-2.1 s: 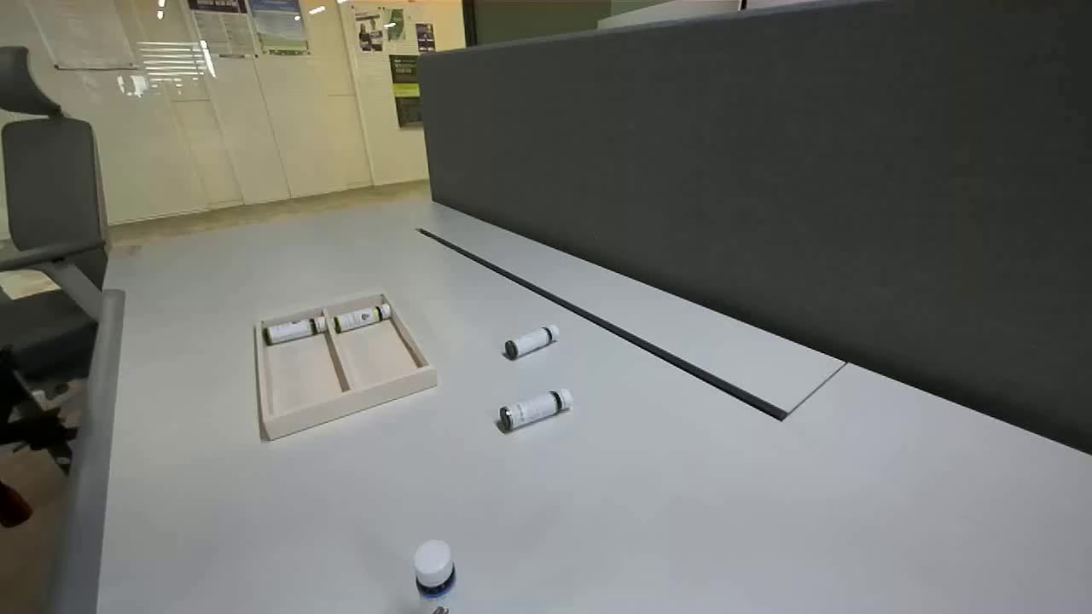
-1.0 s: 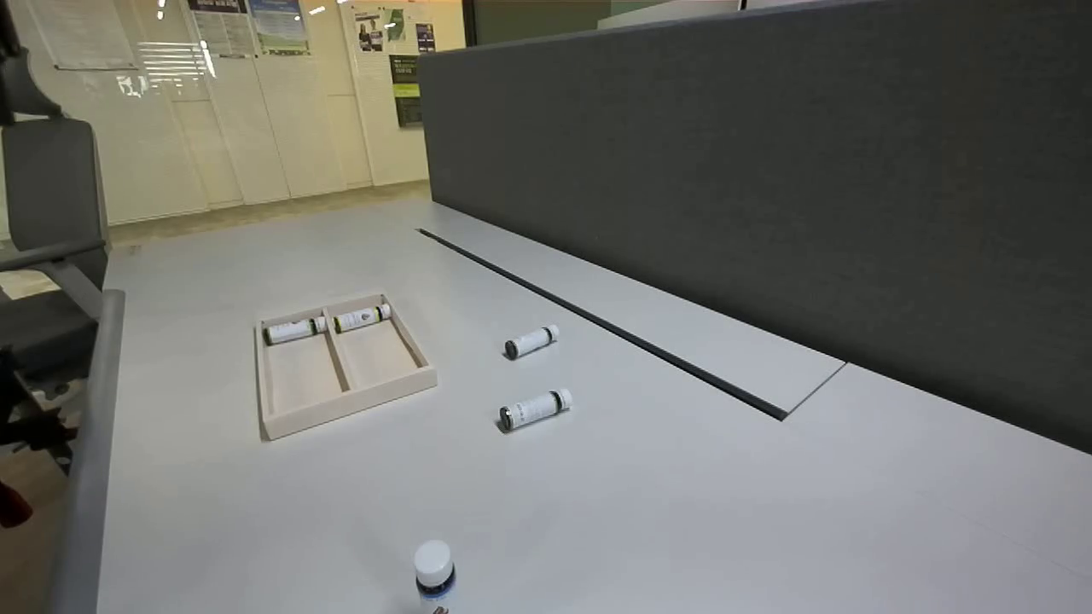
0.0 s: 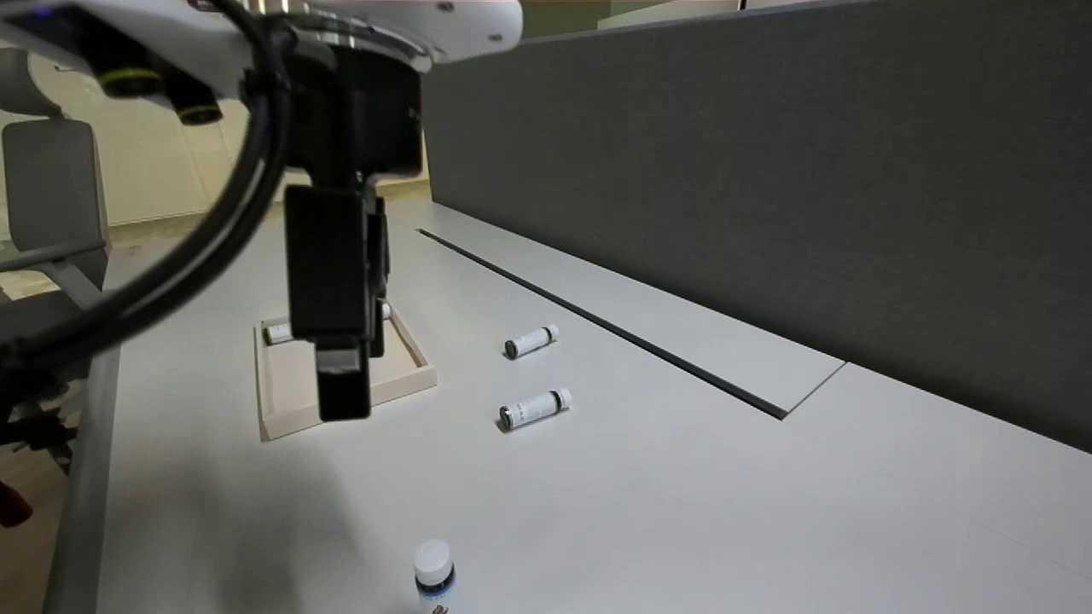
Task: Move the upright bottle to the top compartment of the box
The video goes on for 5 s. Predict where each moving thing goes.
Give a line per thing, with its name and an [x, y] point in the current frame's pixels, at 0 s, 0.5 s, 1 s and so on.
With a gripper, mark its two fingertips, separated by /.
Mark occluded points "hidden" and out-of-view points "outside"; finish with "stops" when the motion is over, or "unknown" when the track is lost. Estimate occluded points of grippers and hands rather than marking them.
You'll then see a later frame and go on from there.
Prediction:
white bottle with blue band: [437, 590] [437, 590] [437, 590] [437, 590] [437, 590] [437, 590] [437, 587] [420, 458] [403, 329] [345, 245] [323, 275]
gripper: [348, 407]/[363, 355] [409, 493]/[412, 428] [397, 519]/[416, 432] [387, 572]/[421, 462] outside/[436, 495] outside/[461, 506] [449, 592]/[457, 538] [420, 530]/[428, 502] [405, 327]/[410, 313] [344, 236]/[346, 226] [324, 280]/[324, 271]

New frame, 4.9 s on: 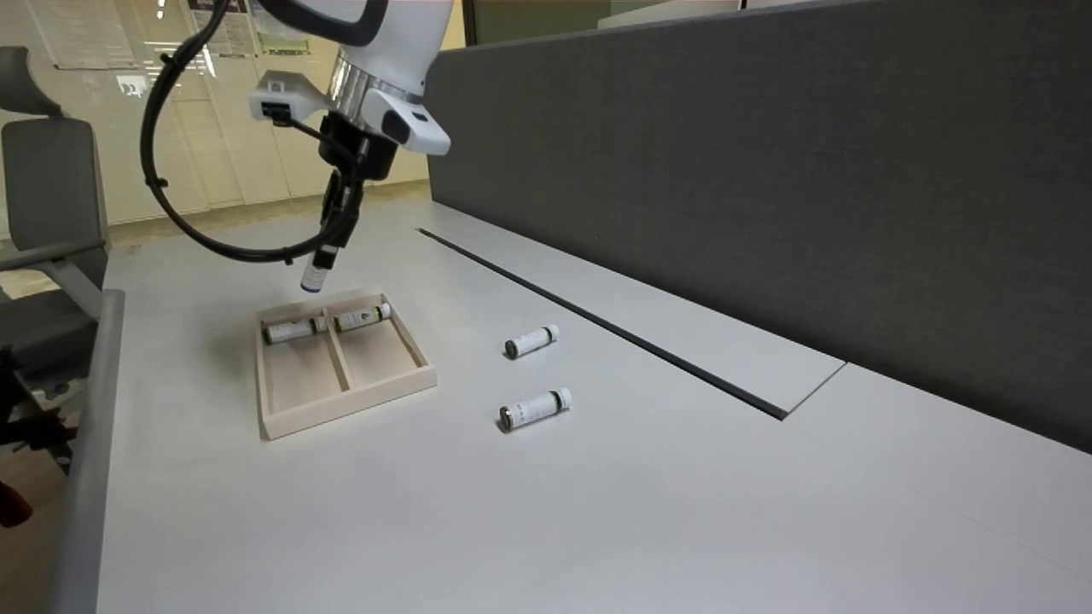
white bottle with blue band: [319, 266] [335, 301] [350, 313] [363, 325] [379, 331] stops
gripper: [324, 268]/[324, 258] [340, 303]/[339, 294] [355, 316]/[353, 307] [367, 327]/[365, 318] [384, 335]/[374, 316] [395, 331]/[382, 312] [372, 329]/[369, 322] [368, 331]/[365, 324] [385, 340]/[376, 320] [387, 340]/[376, 320] [380, 341]/[376, 333]

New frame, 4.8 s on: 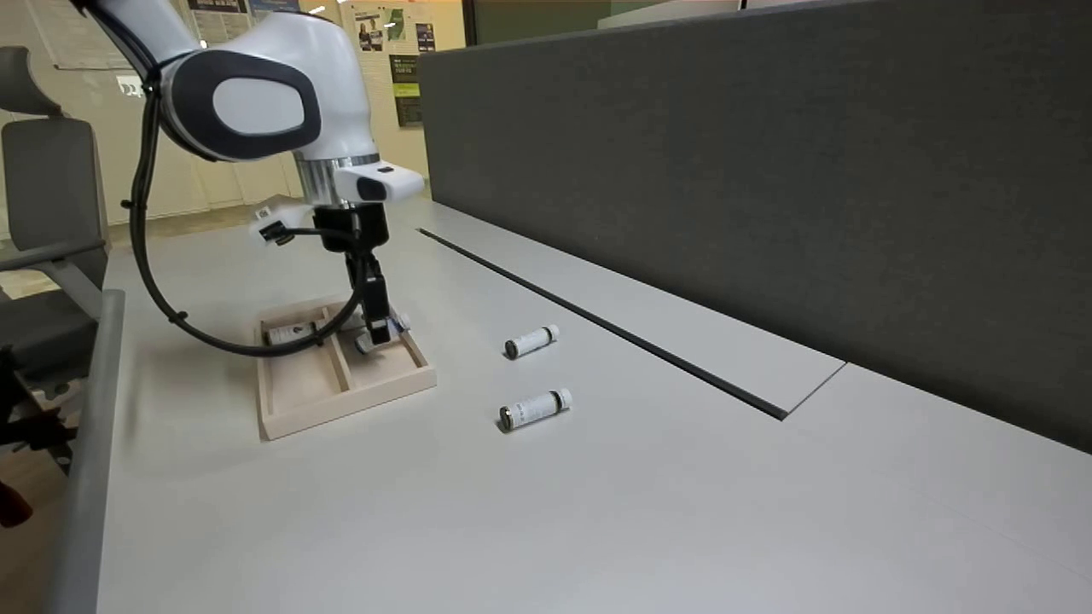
white bottle with blue band: [382, 333] [373, 332] [362, 328] [352, 322] stops
gripper: [383, 341]/[376, 328] [379, 340]/[375, 333] [359, 335]/[357, 327] [348, 327]/[346, 319] [350, 333]/[348, 321] [355, 315]/[347, 291] [345, 315]/[342, 300] [349, 334]/[349, 334] [346, 345]/[346, 345] [347, 339]/[347, 338] [352, 325]/[352, 325]

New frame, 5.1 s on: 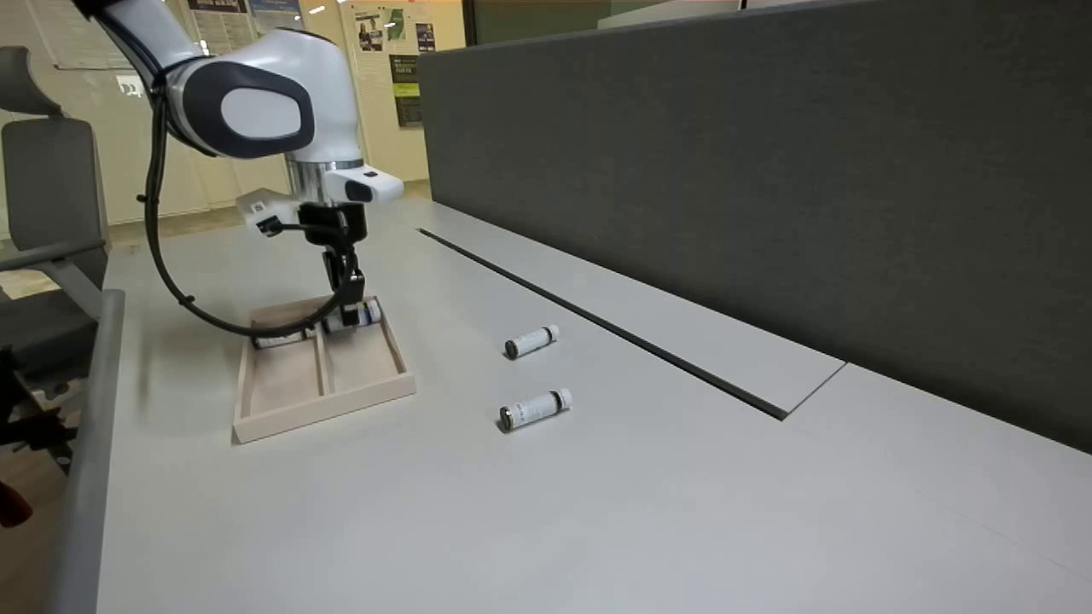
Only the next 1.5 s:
gripper: [352, 323]/[352, 323] [351, 325]/[351, 325] [353, 323]/[353, 323] [362, 283]/[361, 281]

